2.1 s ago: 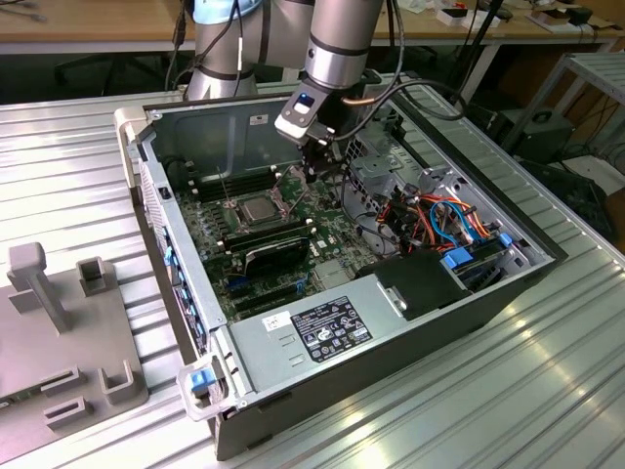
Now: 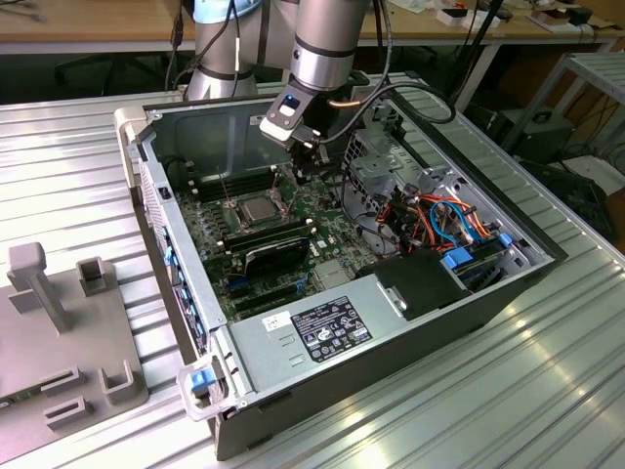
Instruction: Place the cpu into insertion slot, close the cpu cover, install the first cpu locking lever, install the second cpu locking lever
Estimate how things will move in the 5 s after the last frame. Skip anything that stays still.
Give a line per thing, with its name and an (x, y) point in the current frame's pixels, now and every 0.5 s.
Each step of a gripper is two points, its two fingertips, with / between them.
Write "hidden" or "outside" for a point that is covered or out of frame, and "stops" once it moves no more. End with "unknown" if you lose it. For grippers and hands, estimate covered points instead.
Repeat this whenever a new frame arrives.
metal CPU socket cover: (283, 190) (280, 190) (274, 194) (264, 202) (258, 207) stops
gripper: (299, 180)/(299, 180) (294, 181)/(294, 181) (290, 182)/(290, 182) (288, 183)/(288, 183) (288, 183)/(288, 183) (287, 183)/(287, 183) (286, 184)/(286, 184) (282, 186)/(282, 186) (277, 188)/(277, 188) (270, 191)/(270, 190) (263, 193)/(263, 193)

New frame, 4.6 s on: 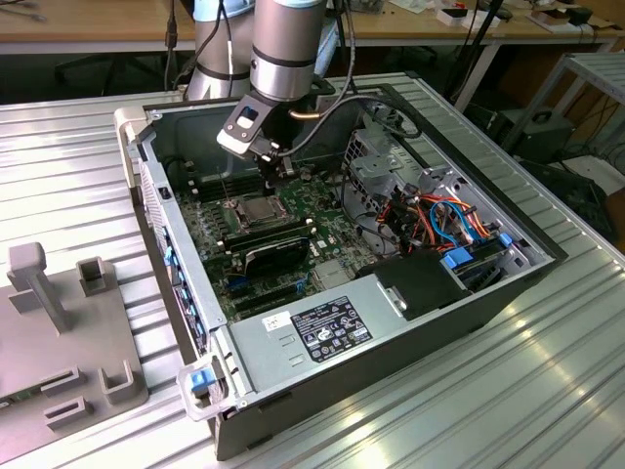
gripper: (269, 191)/(269, 191) (262, 194)/(262, 194) (259, 196)/(259, 196) (254, 199)/(254, 199) (251, 204)/(251, 204) (250, 207)/(250, 206) (249, 207)/(249, 206) (250, 202)/(250, 202) (255, 201)/(255, 201) (264, 199)/(263, 199) (264, 199)/(264, 199)

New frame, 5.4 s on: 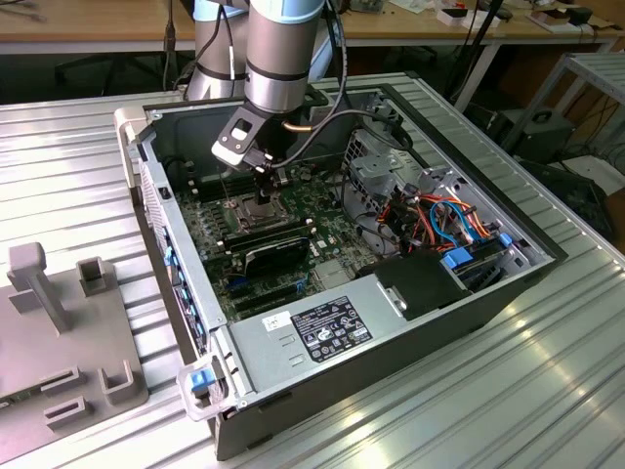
gripper: (264, 199)/(264, 199) (264, 199)/(264, 199) (264, 199)/(264, 199) (265, 197)/(264, 197) (266, 188)/(266, 187) stops

